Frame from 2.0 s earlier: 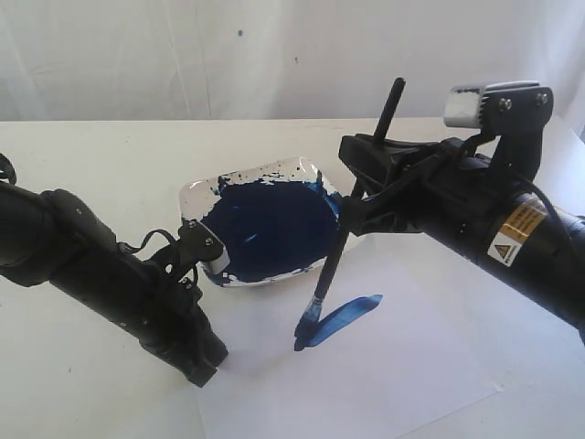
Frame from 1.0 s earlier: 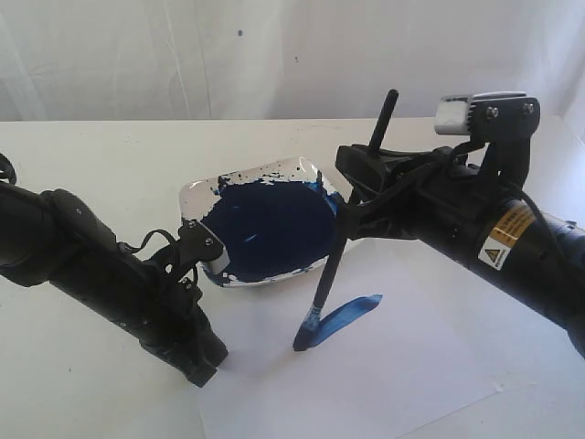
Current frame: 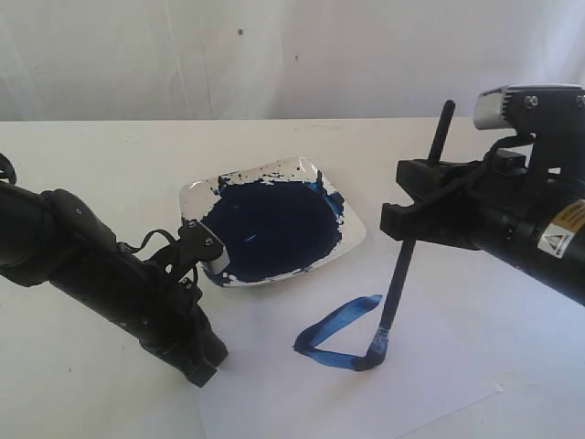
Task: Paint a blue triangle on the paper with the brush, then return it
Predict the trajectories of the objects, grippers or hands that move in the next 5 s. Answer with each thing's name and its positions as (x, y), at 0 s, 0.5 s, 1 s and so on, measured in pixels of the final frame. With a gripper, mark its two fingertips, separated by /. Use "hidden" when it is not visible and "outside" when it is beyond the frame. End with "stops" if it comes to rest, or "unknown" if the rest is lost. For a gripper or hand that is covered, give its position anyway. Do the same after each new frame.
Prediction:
black paintbrush: (410, 236) (437, 246) (449, 220) (437, 193) (429, 175) (425, 178) (425, 186) (428, 174) (425, 198) (431, 210) (437, 223)
robot's right gripper: (398, 169)/(407, 167) (422, 179)/(432, 176) (435, 157)/(445, 155) (438, 108)/(449, 106) (421, 116)/(431, 115) (418, 124)/(427, 123) (418, 128)/(427, 126) (423, 115)/(433, 114) (415, 144)/(424, 143) (422, 166)/(431, 166) (428, 173)/(438, 171)

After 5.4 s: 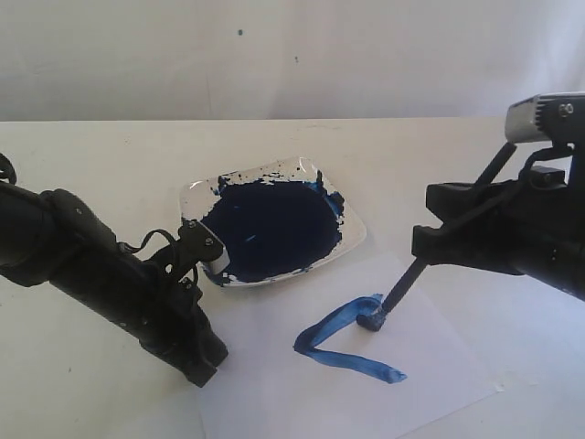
black paintbrush: (442, 233) (452, 242) (465, 245) (477, 226) (420, 226) (413, 230) (404, 222) (394, 204) (393, 204) (402, 214) (413, 230)
robot's right gripper: (428, 195)/(437, 193) (436, 198)/(446, 195) (451, 200)/(461, 197) (457, 174)/(467, 171) (393, 170)/(402, 167) (388, 183)/(397, 180) (379, 171)/(388, 167) (371, 143)/(380, 140) (369, 148)/(377, 145) (377, 179)/(386, 175) (389, 199)/(397, 194)

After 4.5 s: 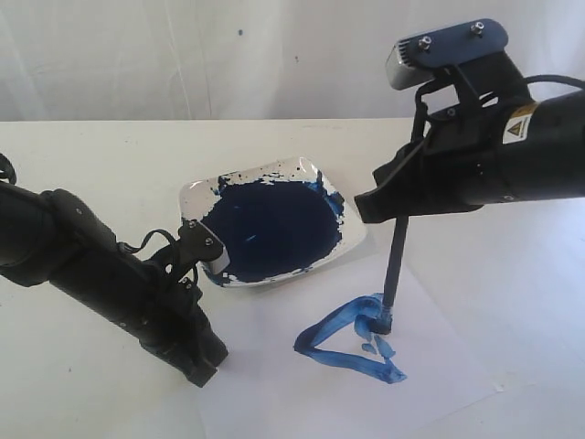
black paintbrush: (402, 214) (413, 230) (426, 245) (428, 209) (413, 193) (413, 212) (427, 230) (444, 178) (446, 129) (420, 93) (363, 86)
robot's left gripper: (222, 359)/(223, 361) (222, 359)/(223, 361) (222, 359)/(223, 361) (222, 359)/(223, 361) (222, 359)/(223, 361) (222, 359)/(223, 361) (222, 359)/(223, 361) (222, 359)/(223, 361) (205, 279)/(207, 281) (66, 252)/(69, 255) (1, 337)/(4, 341)
robot's right gripper: (377, 179)/(386, 175) (389, 199)/(397, 194) (404, 213)/(412, 208) (411, 170)/(421, 166) (387, 156)/(396, 152) (383, 171)/(392, 167) (400, 193)/(409, 188) (420, 155)/(429, 150) (429, 111)/(440, 107) (423, 42)/(433, 44) (357, 29)/(365, 32)

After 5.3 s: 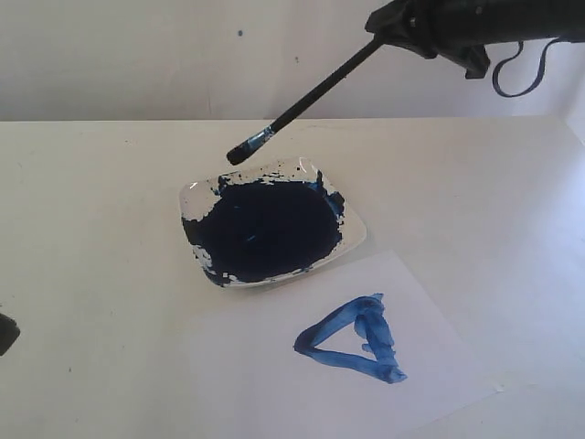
black paintbrush: (325, 86) (306, 145) (316, 180) (323, 186) (324, 187) (325, 189) stops
robot's left gripper: (4, 337)/(7, 340) (16, 360)/(19, 363) (22, 361)/(25, 365) (24, 361)/(26, 364) (24, 360)/(27, 363) (24, 360)/(27, 363) (24, 360)/(27, 363) (25, 357)/(28, 360) (26, 344)/(29, 347) stops
robot's right gripper: (373, 25)/(379, 31) (360, 113)/(362, 119) (355, 157)/(357, 164) (365, 164)/(367, 170) (367, 164)/(369, 170) (371, 164)/(375, 175) (361, 154)/(374, 186) (379, 134)/(380, 141) (453, 140)/(453, 140) (558, 84)/(558, 84) (568, 68)/(568, 68)

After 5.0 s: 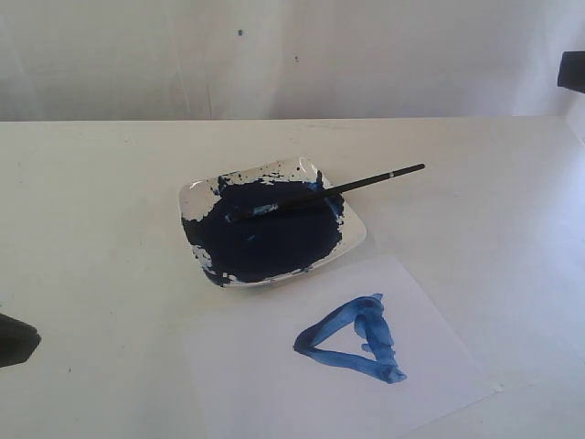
robot's right gripper: (568, 68)/(568, 68) outside outside outside outside outside outside outside outside stops

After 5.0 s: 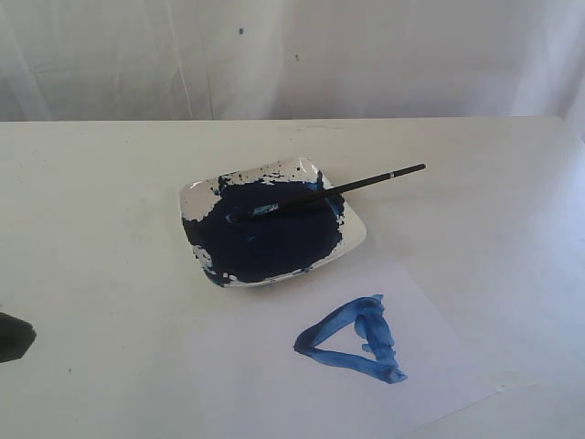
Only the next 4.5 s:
robot's left gripper: (21, 339)/(24, 342) outside outside outside outside outside outside outside stops

